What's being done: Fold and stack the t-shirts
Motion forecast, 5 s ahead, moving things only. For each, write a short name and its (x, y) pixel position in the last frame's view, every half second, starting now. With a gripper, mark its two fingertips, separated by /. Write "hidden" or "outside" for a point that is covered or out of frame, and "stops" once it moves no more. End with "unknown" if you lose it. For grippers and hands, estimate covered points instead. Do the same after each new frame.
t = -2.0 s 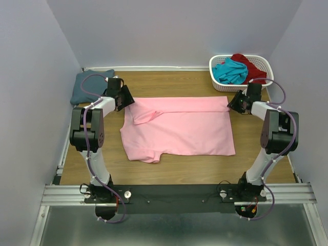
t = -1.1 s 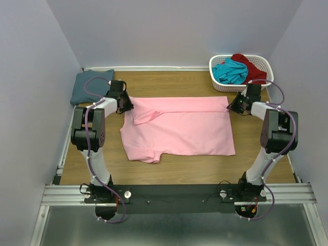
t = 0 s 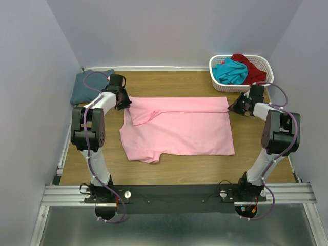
robot's left gripper: (129, 106)/(129, 106) (127, 109)/(127, 109) (122, 109)/(130, 105) (122, 102)/(128, 99) (124, 101)/(124, 101) (117, 102)/(126, 97) (133, 94)/(147, 91) (146, 114)/(155, 114) (148, 117)/(155, 118) (152, 117)/(152, 117) (154, 117)/(154, 117)
robot's right gripper: (228, 108)/(228, 108) (227, 112)/(227, 112) (225, 105)/(229, 108) (222, 100)/(225, 102) (224, 101)/(224, 101) (224, 100)/(226, 101) (221, 94)/(229, 98) (209, 112)/(218, 115) (210, 115)/(219, 117) stops

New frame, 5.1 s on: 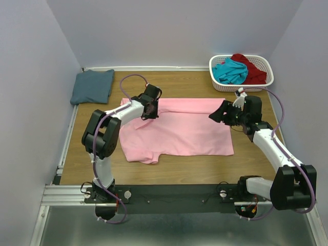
robot's left gripper: (154, 118)/(154, 118) (150, 118)/(162, 118) (157, 112)/(165, 112) (161, 119)/(169, 120) (147, 100)/(155, 99) (131, 107)/(134, 107) (126, 107)/(131, 104) (126, 111)/(138, 107) (125, 147)/(135, 143) (130, 151)/(134, 149) (132, 149)/(132, 149)
robot's right gripper: (210, 116)/(218, 118) (210, 116)/(218, 119) (210, 117)/(218, 119) (210, 117)/(218, 120) (209, 113)/(217, 117) (217, 106)/(222, 110) (222, 104)/(226, 108) (215, 102)/(224, 106) (219, 128)/(229, 131) (219, 130)/(229, 133) (224, 138)/(234, 142)

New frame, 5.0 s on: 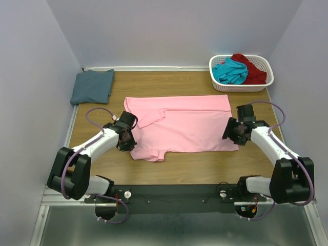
pink t-shirt: (179, 126) (179, 125) (179, 125) (179, 125) (178, 121) (177, 117) (177, 115) stops
robot's left gripper: (132, 149)/(132, 149) (133, 146)/(133, 146) (133, 145)/(133, 145) (133, 144)/(133, 144) (128, 139)/(128, 139) (126, 127)/(126, 127) (127, 125)/(127, 125) (127, 122)/(127, 122) (127, 119)/(128, 119) (120, 110)/(134, 105) (132, 137)/(145, 134)
robot's right gripper: (224, 138)/(234, 142) (234, 141)/(242, 147) (234, 147)/(241, 152) (235, 149)/(235, 149) (238, 134)/(238, 134) (234, 125)/(234, 125) (232, 123)/(232, 123) (232, 123)/(232, 123) (232, 123)/(233, 123) (216, 108)/(227, 112) (175, 124)/(184, 125)

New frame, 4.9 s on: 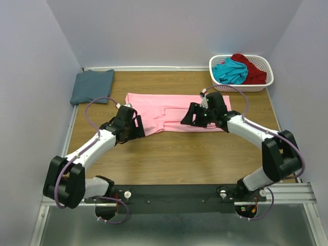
robot's left gripper: (131, 137)/(144, 134) (137, 135)/(146, 133) (142, 131)/(143, 131) (143, 117)/(143, 117) (141, 108)/(144, 108) (134, 103)/(146, 99) (131, 116)/(136, 114) (127, 126)/(131, 124) (123, 128)/(133, 123) (125, 126)/(132, 122) (120, 134)/(126, 129)
robot's right gripper: (181, 122)/(190, 124) (164, 126)/(171, 129) (159, 126)/(165, 128) (154, 118)/(161, 120) (163, 113)/(172, 114) (192, 112)/(200, 112) (194, 120)/(197, 120) (208, 112)/(211, 113) (220, 106)/(225, 108) (220, 123)/(223, 125) (229, 132)/(231, 135)

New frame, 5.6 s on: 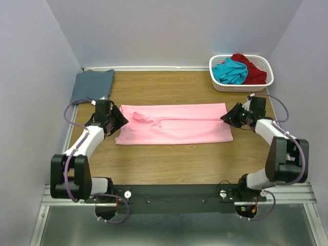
robot's left gripper: (121, 126)/(128, 121) (123, 129)/(128, 125) (119, 130)/(128, 123) (134, 124)/(139, 122) (140, 110)/(144, 109) (126, 109)/(136, 103) (124, 134)/(133, 129) (128, 117)/(137, 112) (130, 100)/(141, 96) (139, 90)/(152, 87) (147, 110)/(158, 108)
robot's right gripper: (221, 118)/(224, 120) (225, 121)/(226, 123) (223, 116)/(225, 118) (198, 111)/(201, 112) (198, 115)/(201, 116) (198, 121)/(201, 122) (207, 131)/(212, 132) (206, 143)/(211, 144) (189, 164)/(197, 163) (195, 158)/(202, 155) (197, 161)/(204, 158)

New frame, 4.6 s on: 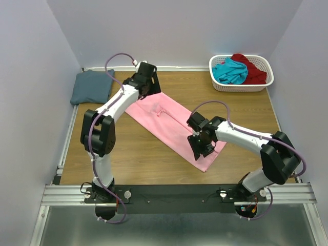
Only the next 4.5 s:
pink t-shirt: (172, 126) (173, 126) (174, 124) (170, 121) (169, 120) (169, 120) (168, 120) stops
robot's left gripper: (143, 94)/(156, 91) (148, 110)/(158, 108) (153, 101)/(162, 100) (154, 94)/(164, 93) (155, 85)/(168, 85) (146, 79)/(160, 76) (139, 142)/(153, 140) (144, 156)/(157, 154) (151, 160)/(161, 159) (150, 164)/(159, 163)
robot's right gripper: (196, 159)/(203, 156) (197, 162)/(204, 159) (188, 167)/(194, 164) (160, 165)/(167, 163) (162, 153)/(170, 149) (191, 144)/(199, 142) (197, 151)/(205, 150) (201, 153)/(201, 153) (196, 153)/(196, 153) (194, 152)/(194, 152)

